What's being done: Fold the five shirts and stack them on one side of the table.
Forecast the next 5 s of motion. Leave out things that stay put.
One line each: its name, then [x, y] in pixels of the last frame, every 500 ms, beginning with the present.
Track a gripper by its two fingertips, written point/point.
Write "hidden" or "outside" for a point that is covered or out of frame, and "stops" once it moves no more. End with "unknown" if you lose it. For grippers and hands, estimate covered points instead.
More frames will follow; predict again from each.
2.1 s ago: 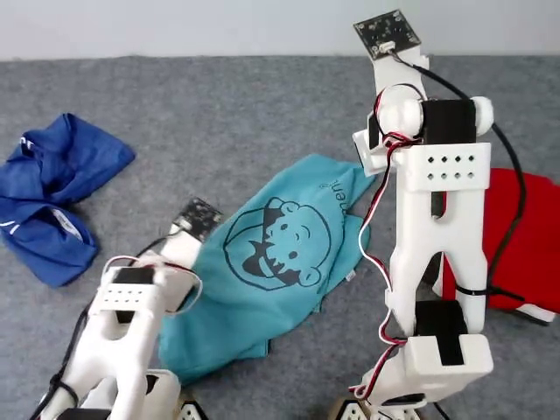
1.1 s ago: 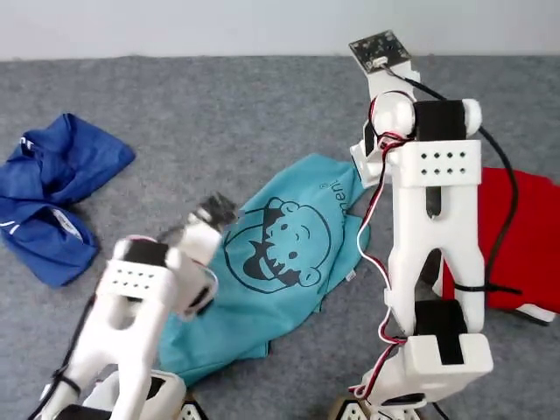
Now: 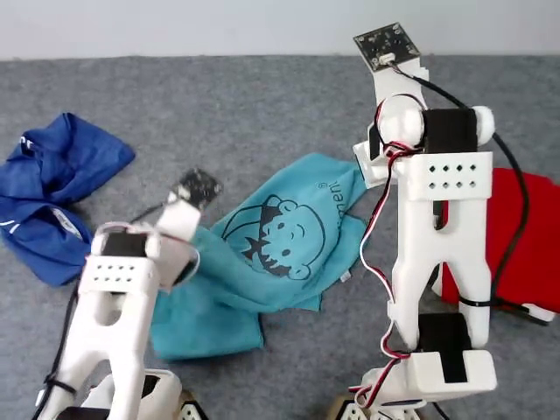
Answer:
teal printed T-shirt: [261, 259] [254, 246] [247, 235] [243, 234] [243, 234] [243, 234] [243, 234] [243, 234] [243, 234] [243, 234] [237, 230]
left gripper: [166, 266]/[173, 270] [144, 235]/[154, 237] [124, 219]/[138, 219] [131, 282]/[154, 292] [145, 317]/[172, 324] [147, 312]/[167, 318] [149, 307]/[163, 312] [150, 302]/[159, 305] [152, 304]/[160, 308] [150, 299]/[158, 303] [125, 256]/[135, 259]
right gripper: [376, 183]/[388, 179] [374, 189]/[387, 185] [371, 196]/[385, 192] [371, 196]/[385, 192] [371, 196]/[385, 192] [355, 218]/[371, 212] [338, 239]/[357, 232] [322, 261]/[343, 252] [323, 273]/[336, 267] [327, 268]/[335, 265] [337, 237]/[348, 234]

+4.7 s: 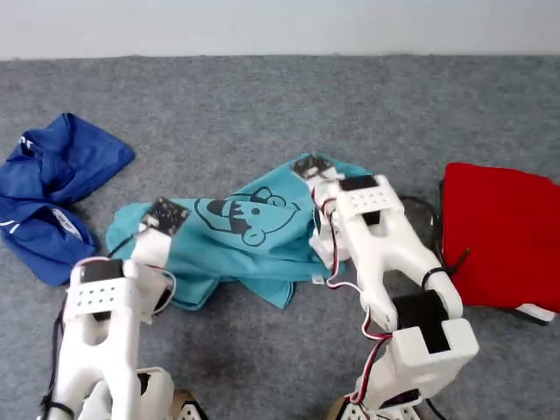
teal printed T-shirt: [243, 234] [233, 227] [223, 219] [241, 248] [223, 280] [214, 255] [225, 255] [236, 254] [238, 244] [232, 244] [226, 254]
left gripper: [149, 296]/[157, 299] [109, 229]/[120, 232] [70, 163]/[84, 165] [0, 222]/[0, 220] [0, 249]/[0, 245] [0, 199]/[0, 198] [0, 209]/[0, 207] [0, 219]/[0, 217] [0, 217]/[0, 214] [0, 208]/[0, 205] [0, 201]/[0, 197]
right gripper: [327, 264]/[336, 261] [343, 219]/[355, 216] [359, 173]/[374, 171] [435, 172]/[466, 178] [439, 184]/[471, 192] [422, 184]/[450, 189] [442, 176]/[474, 184] [462, 168]/[498, 179] [465, 162]/[502, 173] [459, 163]/[495, 172] [456, 170]/[491, 178]

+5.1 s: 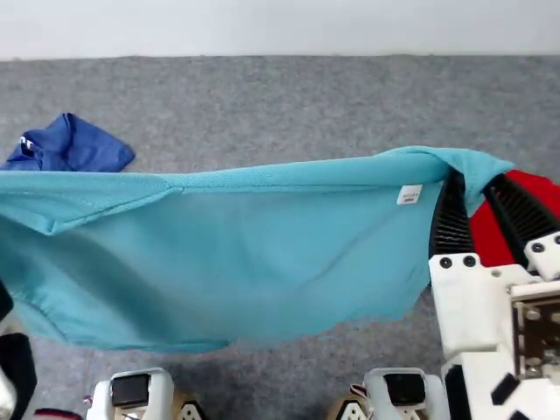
teal printed T-shirt: [226, 252] [223, 250] [217, 233] [223, 197] [236, 194] [263, 213] [270, 243] [277, 267] [283, 269] [296, 274] [296, 274]
left gripper: [0, 199]/[0, 196] [0, 186]/[0, 184] [0, 124]/[0, 126] [41, 75]/[59, 93] [75, 82]/[91, 93] [25, 103]/[34, 105] [73, 139]/[83, 140] [113, 169]/[124, 169] [136, 177]/[148, 178] [219, 191]/[237, 195] [282, 214]/[302, 222]
right gripper: [456, 171]/[490, 179] [450, 181]/[483, 189] [417, 162]/[439, 166] [380, 124]/[394, 124] [359, 108]/[369, 107] [385, 103]/[397, 102] [325, 171]/[336, 166] [298, 225]/[309, 217] [393, 232]/[405, 229] [435, 282]/[446, 283] [439, 289]/[450, 291]

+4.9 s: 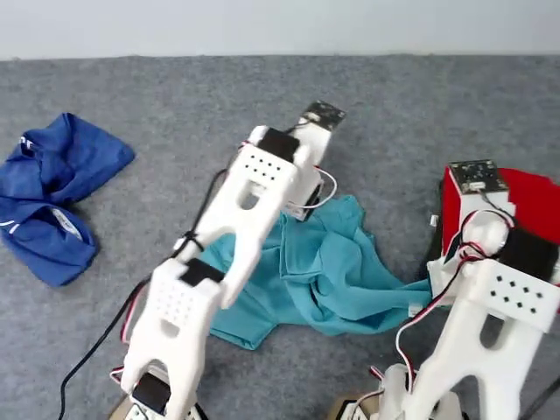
left gripper: [282, 213]/[302, 220] [285, 218]/[304, 226] [283, 231]/[297, 239] [275, 219]/[290, 226] [275, 220]/[292, 228] [276, 229]/[290, 237] [282, 230]/[295, 237] [288, 228]/[301, 236] [294, 227]/[307, 234] [292, 226]/[303, 232] [287, 225]/[296, 230]

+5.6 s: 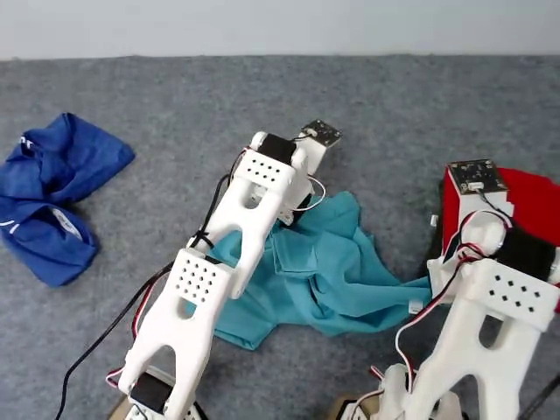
teal printed T-shirt: [296, 272] [297, 265] [297, 257] [306, 226] [280, 252] [269, 256] [258, 259] [242, 245] [276, 254] [300, 269] [299, 270]
left gripper: [282, 223]/[289, 228] [260, 185]/[268, 189] [238, 147]/[247, 150] [140, 100]/[156, 107] [0, 98]/[0, 102] [0, 132]/[0, 133] [0, 166]/[0, 164] [0, 128]/[0, 128] [12, 61]/[18, 63] [103, 110]/[118, 112] [243, 201]/[263, 207]
right gripper: [439, 287]/[450, 289] [449, 260]/[461, 262] [458, 233]/[473, 234] [479, 171]/[514, 177] [537, 196]/[558, 203] [529, 198]/[557, 209] [520, 200]/[554, 215] [493, 189]/[527, 201] [448, 161]/[473, 168] [409, 160]/[425, 162] [413, 178]/[425, 180]

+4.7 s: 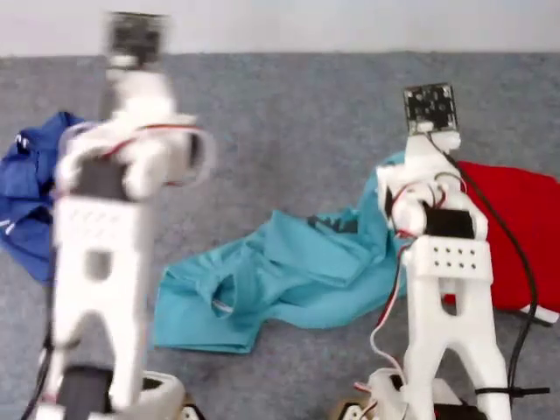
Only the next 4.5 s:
teal printed T-shirt: [297, 270] [299, 270] [299, 270] [299, 270] [299, 270] [299, 270] [299, 258] [277, 231] [252, 247] [233, 251]
left gripper: [159, 157]/[177, 159] [273, 217]/[293, 225] [275, 223]/[293, 232] [258, 230]/[276, 239] [264, 244]/[274, 250] [273, 230]/[280, 235] [268, 188]/[278, 193] [137, 156]/[161, 158] [27, 161]/[62, 157] [63, 131]/[95, 129]
right gripper: [396, 168]/[409, 168] [419, 183]/[431, 185] [420, 187]/[432, 189] [420, 187]/[432, 189] [420, 187]/[432, 189] [421, 186]/[434, 188] [427, 171]/[445, 177] [456, 168]/[484, 176] [471, 189]/[503, 197] [416, 188]/[439, 191]

